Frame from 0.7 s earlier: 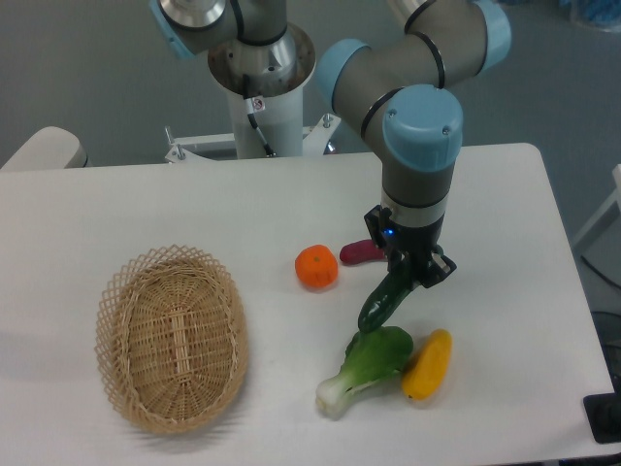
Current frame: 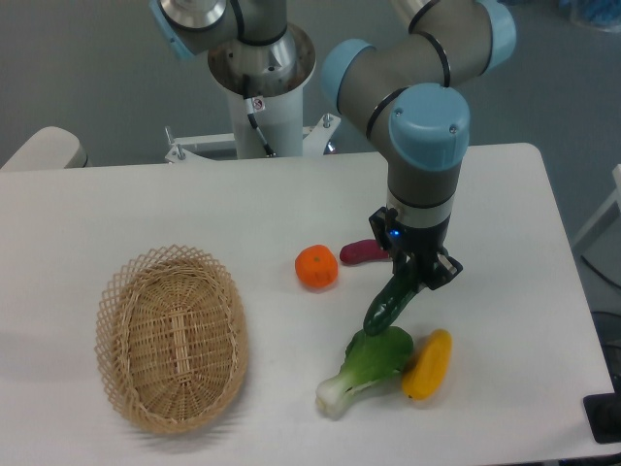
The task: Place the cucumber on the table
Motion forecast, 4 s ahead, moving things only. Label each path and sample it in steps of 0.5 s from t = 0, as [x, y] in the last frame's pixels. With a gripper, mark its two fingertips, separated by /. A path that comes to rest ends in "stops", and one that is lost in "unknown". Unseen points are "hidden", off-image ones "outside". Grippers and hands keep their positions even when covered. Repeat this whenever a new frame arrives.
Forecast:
green cucumber: [399, 290] [429, 289] [460, 287] [470, 274] [469, 272] [462, 272] stops
gripper: [414, 284]/[405, 277] [427, 286]/[419, 279] [474, 286]/[467, 279] [485, 266]/[480, 258] [480, 270]/[475, 263] [469, 269]/[464, 262] [482, 282]/[453, 244] [489, 290]/[455, 250] [476, 271]/[435, 229]

